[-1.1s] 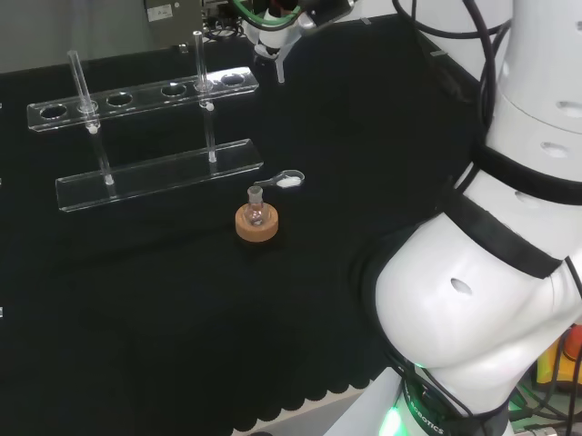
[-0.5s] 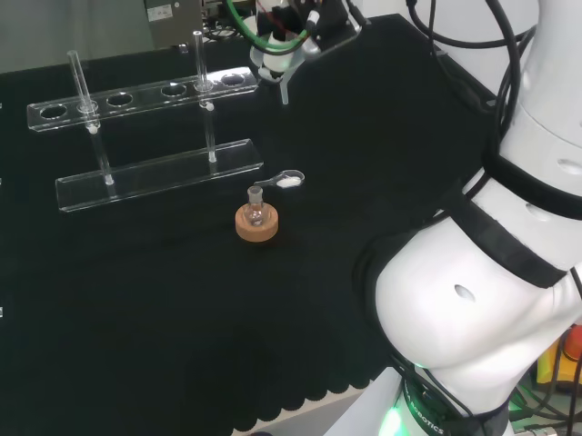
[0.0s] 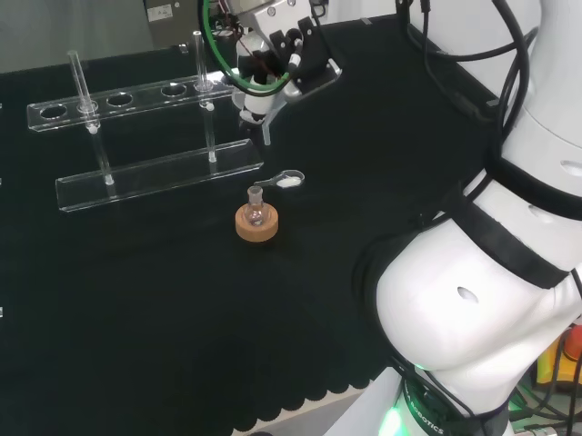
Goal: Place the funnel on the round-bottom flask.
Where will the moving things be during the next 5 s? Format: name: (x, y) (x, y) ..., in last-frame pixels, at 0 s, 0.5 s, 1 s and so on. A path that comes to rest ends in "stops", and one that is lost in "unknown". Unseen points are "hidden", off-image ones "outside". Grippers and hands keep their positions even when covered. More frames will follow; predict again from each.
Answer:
translucent plastic funnel: (260, 104) (262, 125) (261, 139) (256, 144) (249, 145) (247, 128) (251, 127) (257, 144) (248, 142) (250, 145) (252, 149)
robot's hand: (250, 102) (251, 125) (250, 140) (244, 145) (239, 146) (229, 125) (242, 123) (247, 144) (237, 140) (239, 144) (240, 148)

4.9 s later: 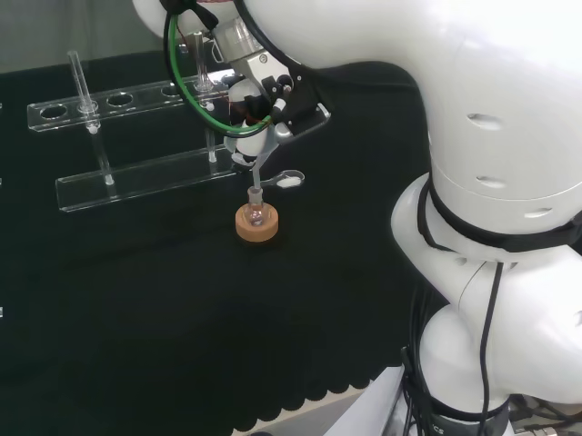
translucent plastic funnel: (252, 148) (250, 152) (250, 153) (250, 155) (250, 159) (250, 163) (251, 167) (252, 170) stops
robot's hand: (240, 147) (238, 151) (239, 152) (238, 155) (239, 157) (237, 164) (237, 167) (240, 168) (236, 161) (231, 154) (251, 118)

